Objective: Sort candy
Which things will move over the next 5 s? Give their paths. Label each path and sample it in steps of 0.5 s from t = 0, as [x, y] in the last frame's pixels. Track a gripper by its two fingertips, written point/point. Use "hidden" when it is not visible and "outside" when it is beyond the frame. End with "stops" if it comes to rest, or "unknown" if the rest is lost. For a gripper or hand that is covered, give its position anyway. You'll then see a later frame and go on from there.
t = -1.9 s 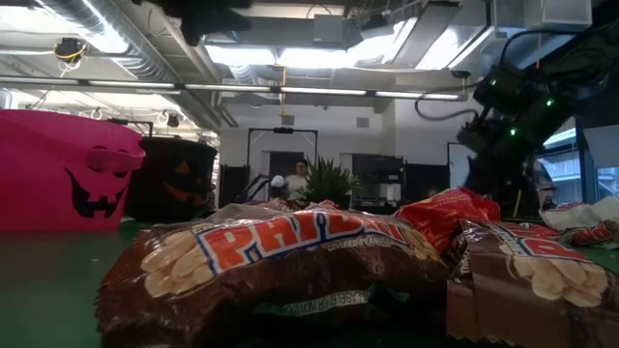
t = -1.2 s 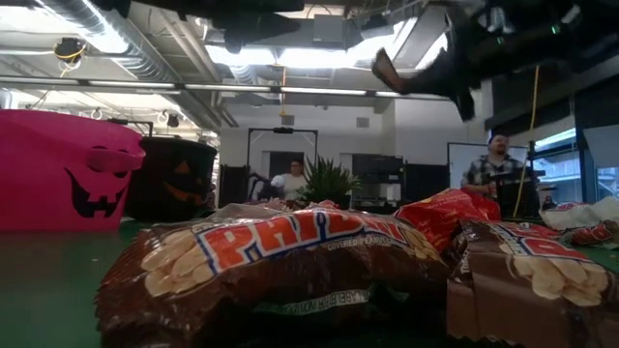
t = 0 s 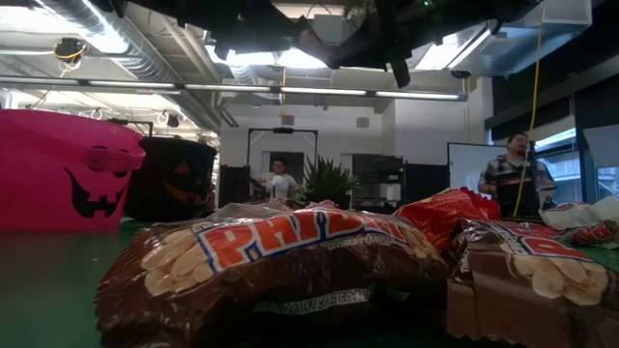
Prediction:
brown wrapped candy bar: [314, 45] [312, 33] [311, 32] [306, 36] [230, 71] [181, 100] [175, 113] hidden hidden hidden hidden
robot's left gripper: [290, 44]/[298, 32] [290, 44]/[298, 33] [294, 39]/[294, 38] [284, 45]/[284, 45] [213, 62]/[213, 62] [159, 103]/[159, 103] [157, 109]/[158, 109] [156, 106]/[164, 108] [220, 53]/[224, 44] [244, 45]/[245, 36] outside
robot's right gripper: [330, 59]/[331, 60] [327, 49]/[327, 50] [325, 45]/[326, 46] [321, 30]/[329, 53] [336, 32]/[345, 58] [336, 32]/[345, 58] [337, 36]/[346, 61] [337, 36]/[346, 61] [337, 41]/[347, 66] [331, 75]/[342, 97] [324, 101]/[335, 122]

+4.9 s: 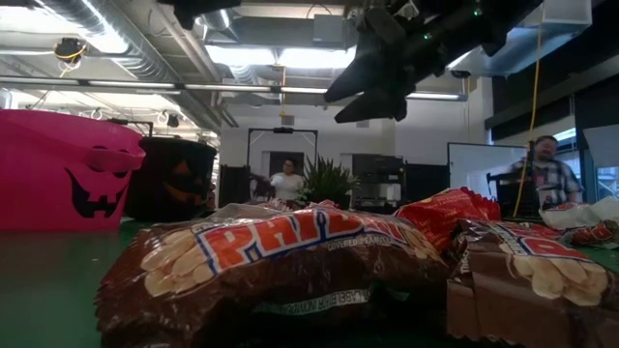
green wrapped candy: hidden hidden hidden hidden hidden hidden [301, 87] [293, 59] [295, 54] [261, 74] [131, 78]
robot's left gripper: outside outside [249, 28]/[244, 10] [249, 29]/[244, 10] [249, 31]/[245, 12] [246, 43]/[243, 28] [253, 54]/[245, 37] [282, 55]/[276, 41] [282, 53]/[278, 45] [244, 66]/[244, 66] [117, 70]/[117, 70]
robot's right gripper: [325, 101]/[336, 121] [321, 131]/[333, 146] [326, 174]/[331, 181] [344, 223]/[341, 216] [344, 241]/[343, 238] [333, 181]/[333, 181] [322, 100]/[323, 100] [314, 80]/[314, 81] [311, 74]/[311, 74] [308, 62]/[311, 74] [307, 60]/[316, 77]

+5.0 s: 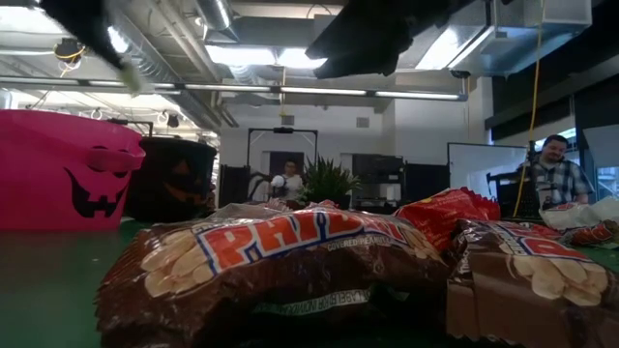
brown and red candy bar: [278, 206] [278, 206] [278, 206] [278, 206] [278, 206] [278, 206] [278, 206] [278, 206] [257, 207] [224, 209] [190, 211]
robot's left gripper: [117, 70]/[117, 70] [99, 79]/[96, 77] [171, 26]/[164, 14] outside [239, 55]/[229, 45] [247, 158]/[242, 155] [254, 174]/[250, 170] [257, 200]/[256, 202] [250, 218]/[248, 219] [257, 148]/[257, 148] [197, 66]/[197, 66]
robot's right gripper: [307, 60]/[316, 77] [312, 68]/[320, 84] [312, 69]/[321, 85] [315, 70]/[325, 92] [336, 43]/[342, 73] [344, 58]/[352, 79] [348, 66]/[356, 84] [349, 67]/[356, 85] [350, 69]/[358, 86] [351, 71]/[359, 88] [354, 74]/[362, 91]

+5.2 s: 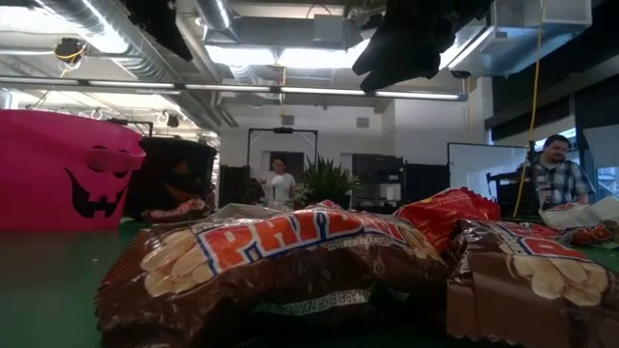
brown and red candy bar: [177, 212] [177, 212] [176, 212] [186, 205] [199, 136] [195, 62] hidden hidden hidden hidden hidden
robot's left gripper: [190, 60]/[190, 60] [207, 145]/[205, 145] [194, 204]/[189, 209] [196, 211]/[196, 211] [225, 122]/[225, 122] [194, 55]/[194, 55] [193, 91]/[196, 92] [241, 43]/[232, 28] [285, 121]/[272, 118] [309, 194]/[301, 202] [309, 204]/[303, 215]
robot's right gripper: [354, 74]/[362, 91] [353, 73]/[361, 90] [353, 73]/[361, 90] [353, 73]/[361, 90] [354, 89]/[363, 105] [350, 89]/[359, 106] [352, 88]/[358, 105] [350, 90]/[359, 103] [376, 34]/[379, 57] outside/[398, 11] outside/[399, 17]

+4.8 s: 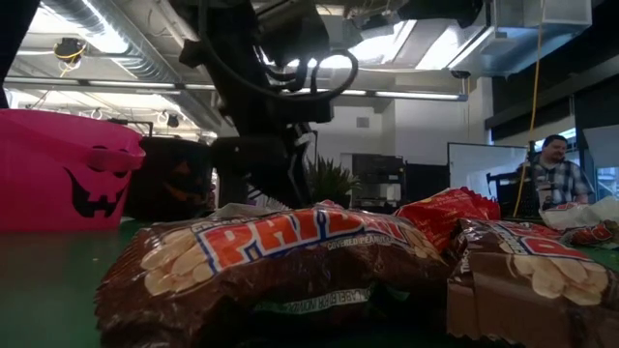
brown wrapped candy bar: hidden hidden hidden [252, 115] [204, 207] [213, 210] [215, 211] hidden hidden [221, 210] [221, 210]
robot's left gripper: [307, 203]/[300, 214] [310, 208]/[309, 209] [324, 90]/[324, 90] [242, 29]/[242, 29] [225, 40]/[225, 40] [221, 160]/[215, 164] [213, 207]/[200, 217] [209, 213]/[204, 216] [219, 191]/[219, 191] [248, 97]/[247, 97] [232, 182]/[216, 185]
robot's right gripper: outside/[399, 16] outside/[399, 17] outside/[400, 22] [403, 5]/[402, 26] [403, 6]/[402, 27] [403, 6]/[403, 28] [403, 9]/[403, 31] [401, 19]/[400, 40] stops

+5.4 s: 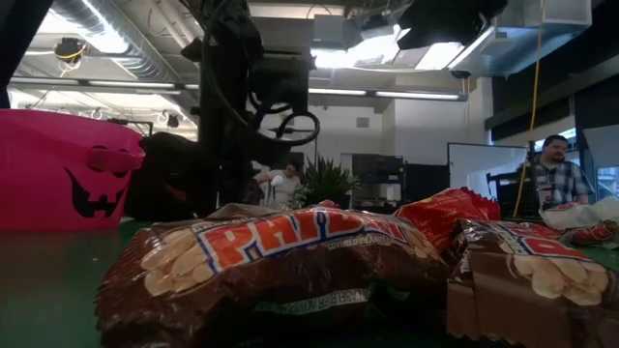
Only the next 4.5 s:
brown wrapped candy bar: hidden [233, 152] [217, 100] hidden hidden hidden hidden hidden hidden hidden
robot's left gripper: [227, 220]/[206, 229] [232, 192]/[226, 194] [224, 83]/[222, 84] [198, 87]/[198, 88] [205, 86]/[207, 86] [240, 20]/[231, 7] outside outside [199, 2]/outside outside
robot's right gripper: [398, 29]/[398, 48] [396, 36]/[397, 54] [395, 34]/[396, 52] [395, 34]/[396, 52] [395, 35]/[396, 52] [388, 33]/[392, 50] [355, 123]/[366, 126] [335, 182]/[347, 180] [333, 231]/[347, 224] [336, 232]/[342, 230]

